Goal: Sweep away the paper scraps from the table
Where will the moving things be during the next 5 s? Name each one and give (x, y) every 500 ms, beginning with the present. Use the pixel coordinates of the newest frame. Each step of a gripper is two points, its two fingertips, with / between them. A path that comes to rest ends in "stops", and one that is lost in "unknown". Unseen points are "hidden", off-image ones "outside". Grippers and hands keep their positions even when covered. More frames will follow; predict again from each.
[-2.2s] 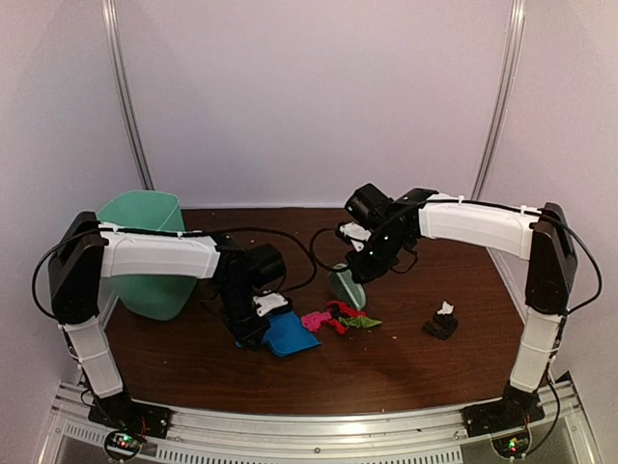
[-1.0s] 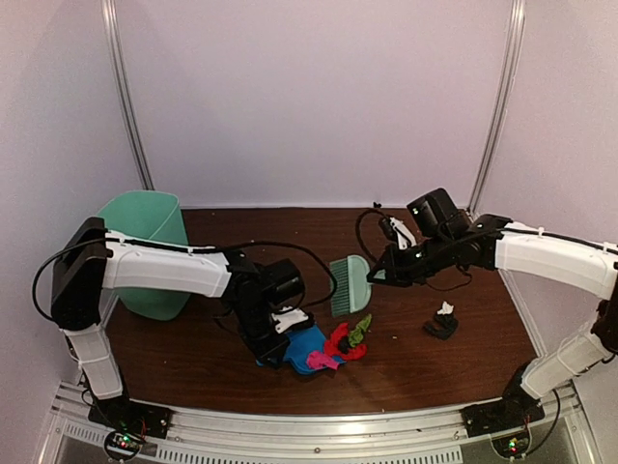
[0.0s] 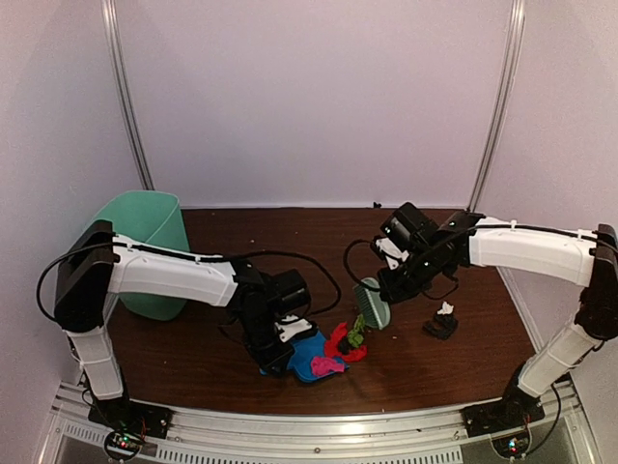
blue dustpan: (310, 357) (314, 355) (318, 353) (317, 351) (319, 348) (326, 336) (325, 312) (324, 295) (301, 252) (276, 207) (229, 171)
mint green hand brush: (374, 302) (360, 313) (353, 321) (368, 313) (370, 318) (352, 308) (354, 278) (371, 250) (385, 239) (400, 231) (397, 232)
pink paper scrap: (326, 365) (325, 366) (324, 367) (325, 367) (324, 361) (314, 342) (308, 320) (306, 305) (286, 262) (263, 216) (219, 176)
green paper scrap: (356, 332) (349, 341) (344, 348) (348, 349) (346, 344) (331, 335) (326, 309) (325, 294) (302, 250) (277, 202) (231, 162)
large red paper scrap: (334, 340) (327, 343) (322, 346) (325, 348) (325, 343) (317, 327) (310, 306) (306, 291) (281, 247) (252, 200) (207, 164)
small red paper scrap: (354, 354) (361, 356) (367, 359) stops
crumpled black paper scrap: (344, 345) (339, 352) (336, 358) (339, 361) (338, 357) (323, 345) (319, 324) (318, 308) (298, 264) (276, 215) (244, 177)
robot's left gripper: (279, 373)/(280, 375) (285, 371)/(286, 372) (289, 369)/(291, 371) (290, 370)/(291, 372) (292, 367)/(294, 369) (297, 354)/(299, 356) (293, 338)/(295, 340) (292, 325)/(294, 327) (287, 297)/(289, 298) (260, 246)/(263, 247) (212, 203)/(215, 202)
robot's right gripper: (383, 297)/(385, 297) (371, 317)/(374, 316) (362, 317)/(364, 317) (382, 307)/(384, 306) (382, 314)/(384, 314) (365, 302)/(368, 302) (370, 271)/(372, 272) (387, 242)/(389, 242) (420, 218)/(423, 218) (426, 222)/(428, 223) (413, 226)/(415, 227)

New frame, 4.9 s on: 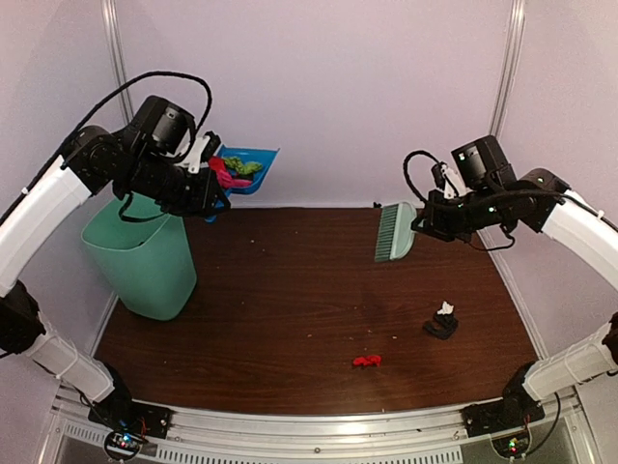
blue dustpan: (240, 174) (199, 162) (166, 155) (151, 158) (146, 166) (142, 173) (138, 175) (135, 144) (158, 133) (204, 158) (256, 225)
mint green hand brush: (398, 231) (395, 236) (393, 239) (393, 239) (394, 240) (394, 241) (395, 247) (392, 281) (387, 317) (384, 306) (410, 274)
pink paper scrap: (230, 180) (189, 167) (156, 160) (142, 160) hidden hidden hidden hidden hidden hidden hidden
green paper scrap: (242, 165) (198, 154) (164, 147) (151, 147) hidden hidden hidden hidden hidden hidden hidden
large red paper scrap: (217, 165) (178, 161) (154, 158) hidden hidden hidden hidden hidden hidden hidden hidden
small red paper scrap: (367, 361) (367, 361) (367, 361) (367, 361) (367, 361) (367, 361) (367, 361) (367, 361) (368, 360) (367, 334) (366, 313)
robot's left gripper: (224, 208)/(227, 208) (184, 194)/(187, 193) (164, 188)/(165, 187) (150, 183)/(151, 180) (149, 183)/(149, 180) (144, 181)/(143, 178) (143, 179)/(142, 176) (142, 157)/(141, 154) (163, 149)/(164, 146) (191, 185)/(193, 183) (241, 264)/(243, 265)
robot's right gripper: (414, 225)/(417, 226) (412, 230)/(414, 231) (408, 233)/(410, 234) (408, 233)/(411, 234) (409, 234)/(411, 235) (411, 234)/(413, 235) (411, 238)/(413, 239) (410, 265)/(412, 266) (400, 320)/(402, 320) (390, 302)/(392, 302) (407, 261)/(410, 261)

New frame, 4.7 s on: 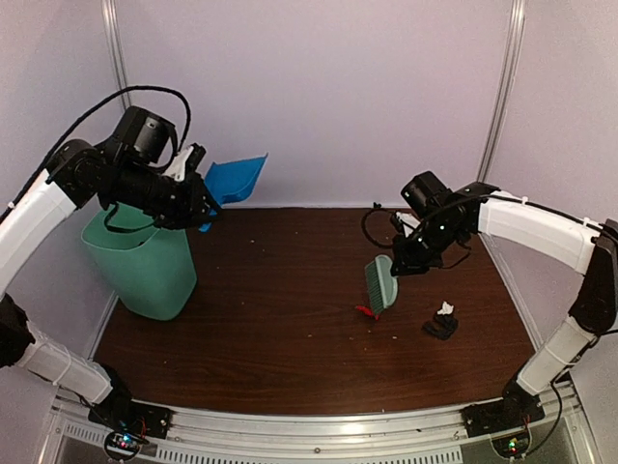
blue dustpan: (232, 183) (278, 263) (292, 280) (292, 310) (296, 328) (299, 342) (292, 343) stops
mint green hand brush: (382, 281) (435, 267) (477, 291) (470, 314) (453, 317) (432, 318) (405, 313) (382, 308) (360, 308) (345, 314) (341, 316)
small red paper scrap: (367, 312) (366, 313) (366, 313) (366, 313) (366, 313) (366, 313) (365, 313) (357, 316) (334, 323) (319, 332) (318, 333)
white paper scrap: (445, 308) (445, 308) (445, 308) (445, 308) (432, 309) (412, 310) (385, 310) (364, 309) (342, 316) (326, 325) (323, 326)
long black paper scrap: (440, 328) (440, 328) (440, 328) (440, 328) (429, 329) (411, 331) (390, 334) (374, 336) (355, 343) (340, 353) (339, 358)
small black paper scrap: (444, 319) (444, 319) (444, 319) (444, 319) (432, 320) (413, 322) (390, 324) (373, 324) (352, 330) (333, 341) (330, 343)
robot's left gripper: (218, 218)/(221, 217) (249, 295)/(252, 296) (260, 302)/(262, 304) (259, 327)/(260, 330) (266, 345)/(267, 347) (265, 356)/(267, 358) stops
robot's right gripper: (393, 273)/(395, 273) (443, 259)/(445, 259) (487, 280)/(489, 280) (471, 303)/(473, 303) (450, 307)/(453, 307) (426, 309)/(428, 308) (400, 303)/(402, 303) (379, 300)/(382, 300) (365, 301)/(367, 300) (353, 306)/(355, 306) (350, 307)/(352, 307)

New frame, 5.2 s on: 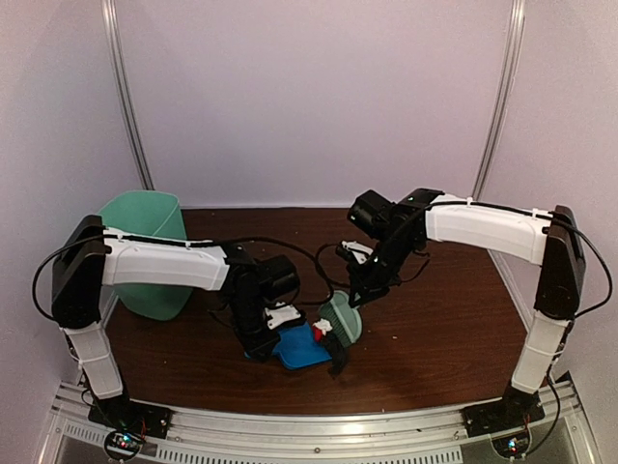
blue dustpan: (295, 346) (297, 348) (288, 352) (279, 367) (282, 378) (290, 381) (287, 381) (284, 375) (287, 369) (291, 364) (286, 363)
mint green hand brush: (342, 316) (339, 320) (349, 315) (383, 329) (371, 349) (336, 353) (348, 333) (366, 313) (349, 324) (329, 340) (334, 335)
small red paper scrap: (318, 334) (317, 337) (330, 333) (335, 332) (335, 333) hidden (335, 333) (335, 333) (323, 344) (313, 354) (299, 365)
white paper scrap: (323, 326) (316, 330) (315, 345) (311, 354) (308, 356) (301, 356) (295, 353) (293, 346) (297, 340) (297, 340) (286, 345)
long black paper scrap: (338, 360) (332, 363) (329, 373) (327, 382) (327, 386) (327, 394) (328, 393) (329, 392) (330, 392) (326, 389) (317, 383)
small black paper scrap: (329, 341) (326, 348) (331, 355) (334, 358) (329, 358) hidden (316, 349) (316, 349) (305, 349) (294, 350) (289, 352)
robot's left gripper: (263, 357)/(264, 358) (265, 357)/(267, 359) (258, 365)/(260, 367) (244, 379)/(245, 381) (244, 392)/(246, 394) (255, 392)/(257, 394) (251, 393)/(253, 395) (247, 388)/(249, 390) (252, 382)/(254, 384) (258, 375)/(260, 377) (254, 377)/(256, 379)
robot's right gripper: (352, 305)/(354, 305) (356, 305)/(358, 305) (361, 303)/(363, 303) (396, 311)/(398, 311) (390, 341)/(392, 340) (345, 332)/(348, 332) (360, 326)/(362, 326) (381, 289)/(384, 289) (355, 304)/(357, 303) (339, 326)/(341, 325) (349, 315)/(351, 315)

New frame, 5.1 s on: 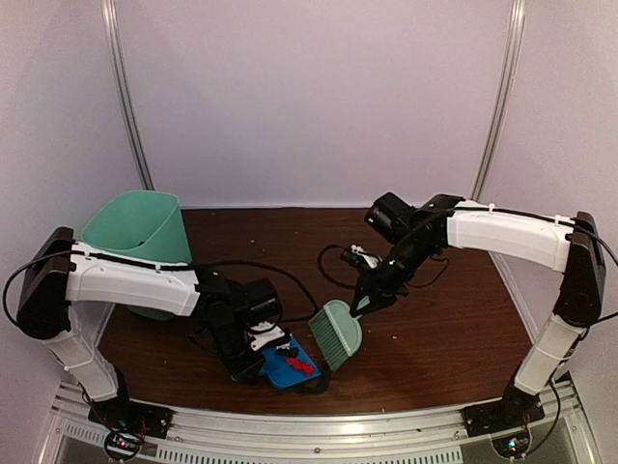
blue dustpan: (284, 363) (262, 367) (246, 383) (243, 393) (260, 393) (258, 391) (246, 389) (241, 388) (243, 383) (251, 372) (260, 349)
mint green hand brush: (337, 333) (355, 338) (358, 345) (344, 352) (309, 359) (301, 357) (302, 321) (298, 303) (281, 325) (272, 334) (277, 314)
small red paper scrap: (299, 365) (280, 365) (279, 366) (278, 367) (273, 366) (268, 364) (259, 364) (253, 365) (247, 368) (244, 363) (248, 342)
white paper scrap: (284, 345) (263, 343) (257, 350) (260, 355) (268, 351) (265, 349) (265, 348) (265, 348) (260, 358) (257, 362) (257, 343)
long black paper scrap: (316, 382) (307, 380) (304, 382) (299, 384) (287, 387) (269, 389) (254, 389) (249, 388) (246, 386) (250, 379) (256, 359)
small black paper scrap: (288, 353) (267, 351) (258, 366) (256, 376) (258, 378) (251, 379) (238, 379) (233, 378) hidden hidden hidden
robot's left gripper: (251, 378)/(252, 380) (227, 381)/(228, 382) (207, 394)/(209, 396) (203, 408)/(205, 410) (224, 405)/(226, 407) (228, 403)/(230, 405) (214, 408)/(216, 410) (210, 409)/(212, 411) (211, 406)/(213, 407) (218, 396)/(220, 398) (231, 372)/(233, 373)
robot's right gripper: (353, 314)/(355, 314) (371, 318)/(373, 318) (382, 332)/(384, 332) (364, 336)/(366, 336) (327, 343)/(328, 343) (316, 340)/(318, 341) (316, 312)/(318, 313) (312, 288)/(314, 288) (295, 306)/(296, 306) (291, 324)/(292, 324) (293, 299)/(295, 299)

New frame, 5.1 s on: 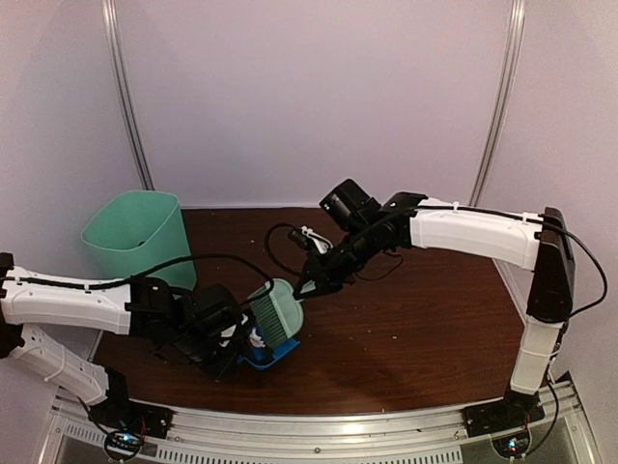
blue dustpan: (261, 346) (267, 317) (270, 287) (260, 256) (245, 227) (227, 198) (197, 178) (171, 165) (160, 163) (144, 166) (139, 165)
mint green hand brush: (278, 310) (289, 254) (347, 213) (391, 205) (399, 210) (398, 214) (405, 219) (414, 225) (420, 229) (424, 236) (426, 243)
small red paper scrap: (248, 338) (252, 315) (252, 287) (243, 257) hidden hidden hidden hidden hidden hidden hidden
white paper scrap: (257, 339) (262, 314) (262, 284) (251, 253) (237, 223) (219, 193) (189, 174) (160, 165) (148, 166) hidden hidden
long black paper scrap: (257, 356) (265, 332) (268, 303) (260, 271) (247, 238) (232, 205) (201, 180) (171, 165) (155, 163) (136, 175) hidden
robot's left gripper: (231, 367)/(233, 369) (237, 349)/(240, 350) (242, 318)/(245, 319) (233, 292)/(236, 293) (218, 265)/(221, 266) (208, 233)/(211, 233) (188, 211)/(190, 211) (167, 199)/(170, 197) (161, 191)/(162, 189) (146, 187)/(146, 184) (145, 174)/(144, 170)
robot's right gripper: (297, 296)/(299, 296) (307, 244)/(309, 245) (354, 199)/(356, 200) (415, 205)/(417, 206) (413, 205)/(415, 206) (411, 208)/(413, 209) (420, 212)/(422, 213) (428, 221)/(430, 222) (435, 226)/(437, 227) (439, 232)/(441, 233) (441, 238)/(443, 239)

